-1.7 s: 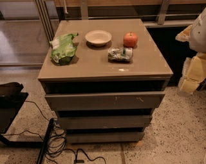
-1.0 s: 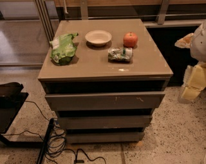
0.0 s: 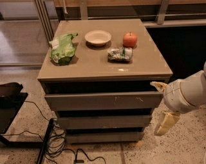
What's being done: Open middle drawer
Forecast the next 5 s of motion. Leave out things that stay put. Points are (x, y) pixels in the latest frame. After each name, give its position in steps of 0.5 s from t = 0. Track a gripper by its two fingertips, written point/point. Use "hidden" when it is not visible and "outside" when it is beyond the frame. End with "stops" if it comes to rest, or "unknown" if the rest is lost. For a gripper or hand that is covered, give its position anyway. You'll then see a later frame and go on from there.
robot gripper: (151, 83)/(158, 134) (145, 88)/(153, 138) (139, 98)/(146, 144) (134, 107)/(139, 151) (133, 111)/(134, 151) (132, 111)/(133, 151) (132, 112)/(132, 151) (132, 113)/(132, 150) (132, 114)/(131, 148) (132, 112)/(129, 143) (131, 110)/(127, 138)

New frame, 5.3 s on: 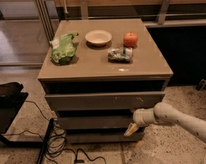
gray drawer: (105, 120) (105, 120) (105, 120) (105, 120) (104, 122) (104, 124) (104, 126) (104, 127) stops
robot gripper: (130, 108)/(126, 135) (130, 109)/(126, 137) (130, 109)/(127, 138) (128, 111)/(125, 132) (127, 115)/(124, 128) (126, 119)/(125, 129) (126, 122)/(125, 132) (126, 125)/(126, 135) (127, 127)/(126, 136) (127, 125)/(126, 135) (128, 124)/(127, 135)

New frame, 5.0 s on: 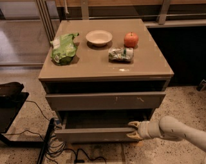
gray drawer: (104, 127) (104, 131) (104, 132) (104, 133) (104, 133) (104, 133) (104, 135) (103, 136) stops
robot gripper: (128, 124)/(127, 135) (130, 133)/(128, 143) (130, 135)/(129, 146) (131, 137)/(129, 147) (131, 136)/(130, 147) (133, 133)/(131, 146) (135, 138)/(133, 149) (134, 142)/(133, 152) stops

